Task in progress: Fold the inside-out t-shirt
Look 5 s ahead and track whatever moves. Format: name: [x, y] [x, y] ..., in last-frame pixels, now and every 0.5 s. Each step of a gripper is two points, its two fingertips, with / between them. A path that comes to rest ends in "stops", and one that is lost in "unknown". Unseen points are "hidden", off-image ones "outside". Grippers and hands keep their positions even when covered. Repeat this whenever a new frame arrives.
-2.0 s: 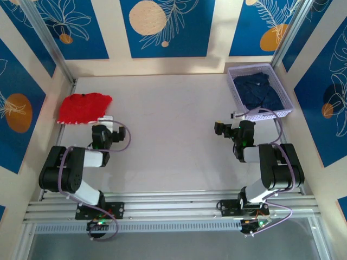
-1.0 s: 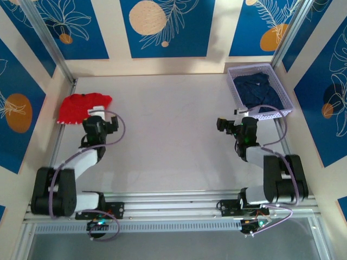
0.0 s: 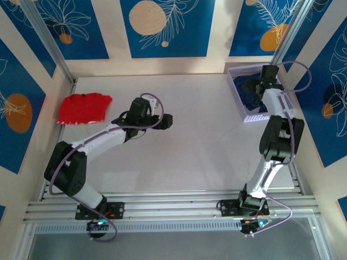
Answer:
navy blue t-shirt: [257, 93] [257, 92] [256, 92] [254, 83] [193, 79] [179, 117] [174, 133] [174, 133] [173, 133] [172, 132] [173, 129]
robot's left gripper: [154, 117]/[170, 119] [154, 121]/[170, 122] [152, 122]/[169, 124] [150, 121]/[167, 123] [124, 118]/[143, 117] [106, 129]/[127, 126] [150, 155]/[164, 162] [169, 161]/[178, 169] [169, 164]/[169, 164] [167, 164]/[167, 164] [154, 143]/[154, 143]
robot's right gripper: [249, 87]/[264, 95] [250, 90]/[264, 98] [252, 93]/[254, 94] [251, 60]/[252, 60] [207, 44]/[208, 44] [177, 85]/[187, 85] [194, 142]/[207, 142] [190, 147]/[203, 146] [186, 143]/[197, 142] [177, 149]/[184, 148] [198, 115]/[198, 115]

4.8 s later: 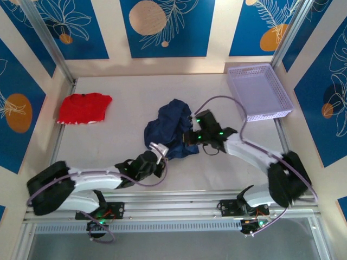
navy blue t-shirt: [172, 132] [173, 126] [171, 106] [168, 106] [166, 118] [175, 126] [178, 130] [178, 131] [178, 130] [178, 100] [182, 110]
robot's left gripper: [165, 158]/[165, 158] [134, 120]/[134, 120] [119, 69]/[119, 69] [108, 58]/[108, 58] [125, 57]/[125, 57] [157, 91]/[158, 91] [165, 115]/[174, 116] [174, 118]/[182, 118] [174, 110]/[174, 110] [126, 63]/[126, 63] [127, 57]/[127, 57]
robot's right gripper: [185, 137]/[185, 137] [205, 103]/[205, 103] [220, 59]/[221, 59] [223, 59]/[223, 59] [208, 58]/[208, 58] [212, 87]/[212, 87] [222, 91]/[223, 91] [221, 91]/[221, 92] [223, 92]/[223, 92] [246, 68]/[247, 68] [236, 54]/[237, 54]

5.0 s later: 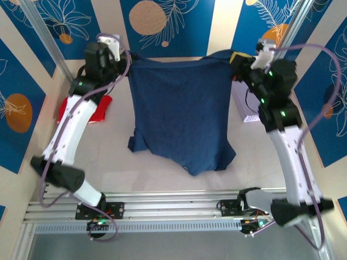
navy blue t-shirt: [182, 110] [174, 38] [180, 102] [181, 107] [182, 108] [182, 108] [180, 106] [179, 105] [179, 105] [179, 106] [179, 109]
robot's left gripper: [127, 57]/[127, 57] [103, 7]/[103, 7] [152, 142]/[156, 143] [171, 142]/[179, 149] [178, 124]/[184, 130] [184, 128]/[184, 128] [178, 107]/[178, 107] [178, 111]/[178, 111] [177, 112]/[177, 112] [175, 114]/[175, 114] [188, 129]/[188, 129]
robot's right gripper: [236, 54]/[236, 54] [249, 12]/[250, 12] [226, 118]/[229, 119] [219, 130]/[227, 133] [217, 130]/[225, 133] [215, 129]/[224, 133] [184, 142]/[192, 138] [176, 142]/[181, 139] [179, 131]/[185, 129] [191, 124]/[191, 124] [223, 123]/[224, 123]

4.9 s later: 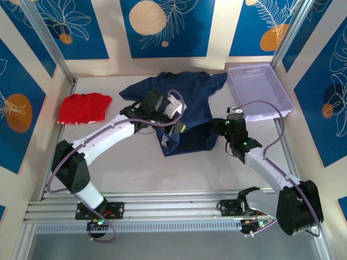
navy blue t-shirt: [178, 108] [179, 109] [180, 110] [181, 111] [181, 111] [182, 111] [184, 112] [178, 114] [170, 117] [169, 119] [170, 125]
robot's left gripper: [183, 127]/[183, 127] [191, 126]/[191, 126] [192, 123]/[192, 123] [190, 123]/[190, 123] [190, 122]/[190, 122] [196, 117]/[196, 117] [201, 121]/[201, 121] [206, 107]/[206, 107] [207, 104]/[207, 104] [179, 92]/[179, 92] [148, 95]/[148, 95]
robot's right gripper: [221, 121]/[222, 121] [206, 138]/[215, 138] [192, 149]/[194, 148] [189, 142]/[190, 141] [191, 133]/[192, 133] [180, 127]/[187, 124] [179, 116]/[188, 113] [176, 117]/[188, 113] [176, 117]/[189, 112] [184, 121]/[184, 121] [181, 115]/[181, 115]

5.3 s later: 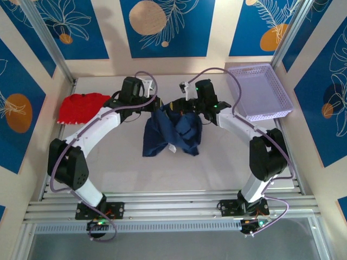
navy blue t-shirt: [171, 130] [182, 118] [182, 128] [183, 131] [197, 131] [198, 147] [197, 146] [173, 126] [179, 136] [188, 140] [192, 134]
robot's left gripper: [160, 102]/[160, 102] [146, 132]/[147, 132] [151, 124]/[160, 123] [176, 114]/[181, 115] [140, 104]/[140, 104] [172, 114]/[180, 116] [185, 123]/[185, 123] [140, 97]/[140, 97] [147, 124]/[154, 125] [172, 145]/[177, 148] [153, 130]/[153, 130]
robot's right gripper: [171, 105]/[172, 105] [187, 88]/[187, 88] [187, 112]/[187, 112] [188, 112]/[188, 112] [203, 98]/[204, 98] [196, 114]/[196, 113] [195, 112]/[195, 111] [200, 104]/[201, 103] [196, 123]/[196, 122] [199, 114]/[199, 114] [208, 91]/[208, 91]

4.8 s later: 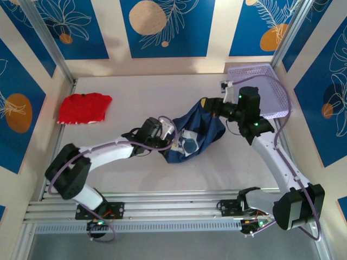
navy blue t-shirt: [194, 133] [189, 136] [190, 140] [191, 136] [191, 138] [190, 141] [190, 138] [187, 134] [179, 137] [174, 141] [176, 142]
robot's left gripper: [171, 143]/[171, 143] [144, 135]/[148, 136] [163, 135]/[171, 138] [163, 143]/[163, 143] [151, 148]/[157, 150] [164, 126]/[174, 132] [183, 124]/[183, 124] [169, 114]/[169, 114] [168, 115]/[168, 115] [168, 116]/[168, 116] [165, 114]/[165, 114]
robot's right gripper: [203, 101]/[203, 101] [198, 104]/[198, 104] [191, 113]/[191, 113] [200, 102]/[201, 102] [200, 108]/[200, 108] [199, 115]/[199, 115] [205, 114]/[206, 114] [207, 105]/[208, 105] [203, 120]/[211, 118] [177, 136]/[184, 130] [176, 128]/[177, 128]

